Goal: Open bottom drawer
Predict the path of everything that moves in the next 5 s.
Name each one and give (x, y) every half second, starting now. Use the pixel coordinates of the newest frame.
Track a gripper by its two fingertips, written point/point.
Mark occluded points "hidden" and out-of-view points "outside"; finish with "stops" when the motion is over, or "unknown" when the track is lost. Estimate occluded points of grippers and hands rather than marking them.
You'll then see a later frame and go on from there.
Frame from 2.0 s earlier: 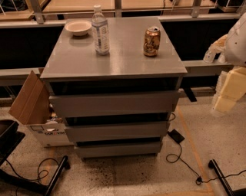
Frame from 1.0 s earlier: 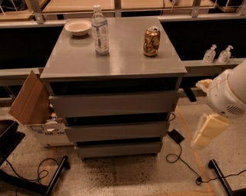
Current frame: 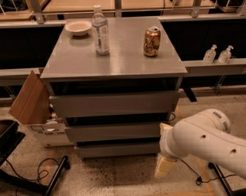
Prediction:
robot gripper with yellow fingers: (161, 125)/(158, 176) (160, 127)/(156, 178) (158, 129)/(154, 180) (146, 141)/(146, 188) (141, 146)/(143, 189) (140, 147)/(142, 186) (138, 149)/(141, 183) (137, 148)/(139, 182) (136, 146)/(137, 180) (137, 144)/(138, 177) (137, 143)/(139, 175)

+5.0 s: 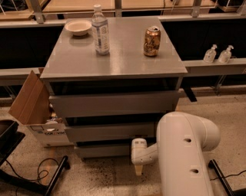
grey drawer: (118, 149) (118, 149) (118, 149) (118, 149) (118, 151) (118, 152) (118, 154) (118, 155) (119, 156) (119, 157) (119, 159)
robot gripper with yellow fingers: (137, 143)/(139, 175) (137, 142)/(137, 173) (137, 140)/(136, 171) (137, 140)/(136, 167) (137, 143)/(136, 164) (138, 147)/(137, 162) (138, 152)/(138, 159) (138, 152)/(138, 160) (138, 155)/(138, 163) (138, 159)/(137, 166) (137, 162)/(137, 170)

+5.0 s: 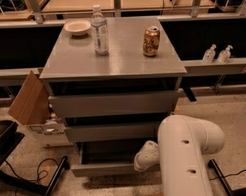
grey drawer: (119, 159) (119, 160) (119, 161) (119, 162) (119, 163) (119, 163) (119, 163) (119, 163) (119, 164) stops
robot gripper with yellow fingers: (137, 162)/(137, 170) (137, 165)/(137, 172) (137, 167)/(137, 174) (137, 168)/(137, 176) (138, 170)/(137, 178) (138, 170)/(137, 178) (138, 169)/(137, 178) (137, 163)/(137, 185) (138, 169)/(137, 183) (138, 174)/(138, 182) (139, 176)/(139, 184)

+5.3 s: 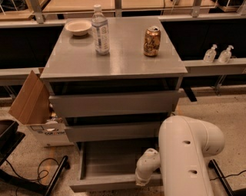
robot gripper with yellow fingers: (140, 177)/(140, 185) (140, 179)/(140, 187) (140, 180)/(140, 189) (140, 174)/(140, 193) (141, 165)/(142, 194) (141, 157)/(142, 190) (140, 147)/(142, 178) (147, 142)/(148, 173) (145, 140)/(146, 169) (141, 140)/(142, 168) (141, 140)/(142, 168)

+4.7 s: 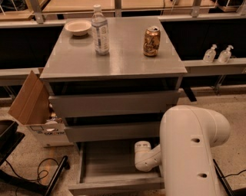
grey drawer: (120, 168) (120, 168) (120, 168) (121, 169) (121, 170) (121, 171) (121, 172) stops
robot gripper with yellow fingers: (141, 140)/(142, 168) (141, 143)/(141, 168) (140, 153)/(140, 171) (139, 166)/(139, 177) (138, 178)/(139, 183) (140, 182)/(141, 186) (141, 184)/(142, 188) (141, 184)/(142, 188) (141, 184)/(142, 188) (141, 180)/(141, 190) (141, 171)/(141, 191)

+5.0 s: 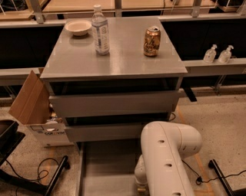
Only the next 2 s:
robot gripper with yellow fingers: (141, 171)/(141, 191) (143, 161)/(144, 190) (147, 147)/(149, 176) (151, 136)/(153, 166) (151, 136)/(153, 167)

